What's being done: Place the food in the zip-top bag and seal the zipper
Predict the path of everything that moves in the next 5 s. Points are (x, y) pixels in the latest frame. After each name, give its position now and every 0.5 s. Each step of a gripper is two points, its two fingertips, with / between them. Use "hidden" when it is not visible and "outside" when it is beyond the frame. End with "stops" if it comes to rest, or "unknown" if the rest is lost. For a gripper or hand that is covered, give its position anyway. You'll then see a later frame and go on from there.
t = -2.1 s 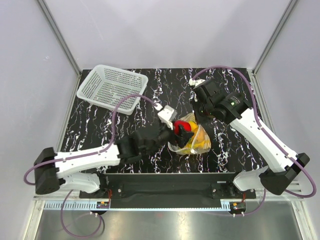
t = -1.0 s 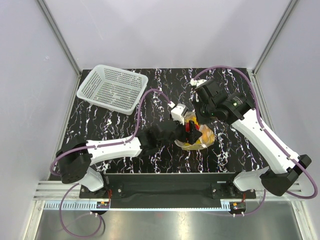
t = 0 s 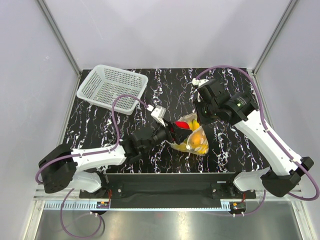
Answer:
red apple: (182, 128) (189, 126) (193, 127) (192, 127) (187, 134) (186, 139) (186, 139) (186, 140) (185, 139) (184, 129) (185, 125)
clear dotted zip-top bag with yellow fruit: (190, 136) (192, 135) (198, 133) (196, 135) (191, 137) (190, 137) (190, 137) (191, 137) (191, 137) (182, 133) (183, 129)
robot's left gripper: (182, 126)/(192, 130) (189, 124)/(201, 126) (188, 128)/(201, 130) (189, 122)/(206, 125) (184, 120)/(200, 125) (167, 121)/(184, 127) (158, 136)/(170, 140) (160, 133)/(175, 136) (168, 137)/(175, 138) (177, 127)/(177, 127) (169, 116)/(169, 116)
robot's right gripper: (199, 120)/(199, 120) (199, 120)/(199, 120) (199, 121)/(199, 121) (201, 119)/(201, 119) (200, 122)/(200, 122) (200, 122)/(200, 122) (200, 122)/(200, 122) (200, 122)/(200, 122) (200, 122)/(200, 122) (195, 124)/(195, 124) (191, 123)/(191, 123)

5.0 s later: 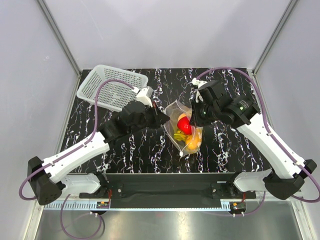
red apple: (185, 125) (180, 129) (186, 132) (182, 133) (182, 132) (189, 137) (193, 138) (193, 134) (192, 132) (191, 132) (184, 128)
clear dotted zip-top bag with yellow fruit: (183, 129) (179, 133) (184, 135) (177, 137) (178, 136) (187, 143) (188, 143) (187, 141) (186, 139) (186, 138) (182, 133)
robot's left gripper: (169, 117)/(169, 117) (177, 121)/(177, 121) (180, 123)/(180, 123) (180, 122)/(180, 122) (180, 120)/(180, 120) (189, 125)/(189, 125) (190, 126)/(190, 126) (187, 121)/(188, 121) (189, 120)/(189, 120) (165, 115)/(178, 117) (160, 142)/(171, 154)
robot's right gripper: (191, 123)/(191, 123) (186, 124)/(186, 124) (179, 130)/(181, 130) (180, 131)/(186, 131) (182, 131)/(182, 131) (178, 130)/(183, 130) (180, 132)/(190, 132) (179, 133)/(191, 133) (185, 132)/(189, 132) (188, 131)/(188, 131) (185, 126)/(185, 126)

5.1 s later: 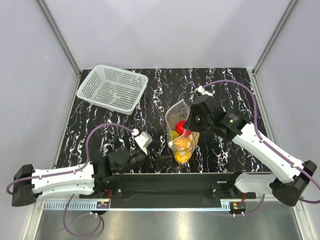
red apple: (183, 128) (180, 127) (177, 127) (175, 128) (176, 133) (178, 141) (179, 148) (179, 151) (181, 152) stops
clear dotted zip-top bag with yellow fruit: (182, 132) (180, 132) (177, 132) (175, 133) (172, 136) (169, 142) (171, 149) (172, 150) (175, 148) (183, 144) (182, 145)
robot's left gripper: (161, 143)/(172, 155) (165, 143)/(177, 153) (167, 140)/(177, 146) (170, 138)/(179, 143) (172, 132)/(173, 133) (167, 140)/(167, 141) (166, 155)/(166, 156) (163, 157)/(163, 158) (162, 150)/(162, 151) (165, 129)/(165, 130) (167, 133)/(167, 134)
robot's right gripper: (185, 126)/(185, 126) (184, 124)/(184, 124) (185, 123)/(185, 123) (185, 123)/(185, 123) (188, 124)/(188, 124) (185, 124)/(199, 123) (175, 132)/(184, 121) (177, 130)/(184, 119) (187, 132)/(187, 132) (201, 137)/(201, 137) (189, 137)/(205, 127)

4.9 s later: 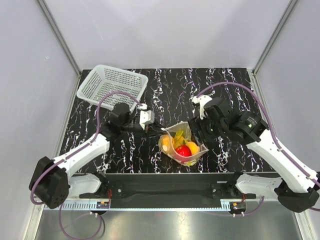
robot's right gripper: (192, 139)/(206, 131) (172, 128)/(184, 115) (165, 136)/(174, 120) (165, 142)/(173, 128) (170, 136)/(170, 136) (172, 136)/(172, 136) (172, 135)/(172, 135) (167, 133)/(170, 127) (161, 129)/(162, 126) (161, 128)/(162, 127) (167, 130)/(167, 129)

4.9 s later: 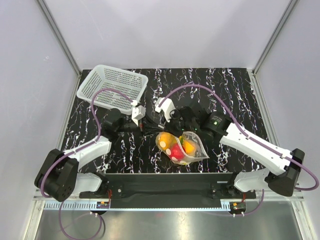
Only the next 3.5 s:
red apple: (177, 152) (177, 150) (172, 145) (168, 141) (164, 137) (160, 132) stops
clear dotted zip-top bag with yellow fruit: (181, 147) (180, 146) (174, 142) (170, 139) (165, 135) (161, 131) stops
robot's left gripper: (164, 129)/(164, 129) (162, 127)/(162, 127) (157, 120)/(157, 120) (152, 117)/(152, 117) (148, 112)/(148, 112) (130, 104)/(140, 108) (93, 117)/(111, 119) (82, 134)/(101, 133)
robot's right gripper: (165, 129)/(165, 128) (173, 134)/(174, 133) (183, 140)/(183, 140) (190, 145)/(191, 144) (186, 146)/(198, 137) (181, 123)/(200, 115) (228, 117)/(246, 116) (236, 127)/(252, 128)

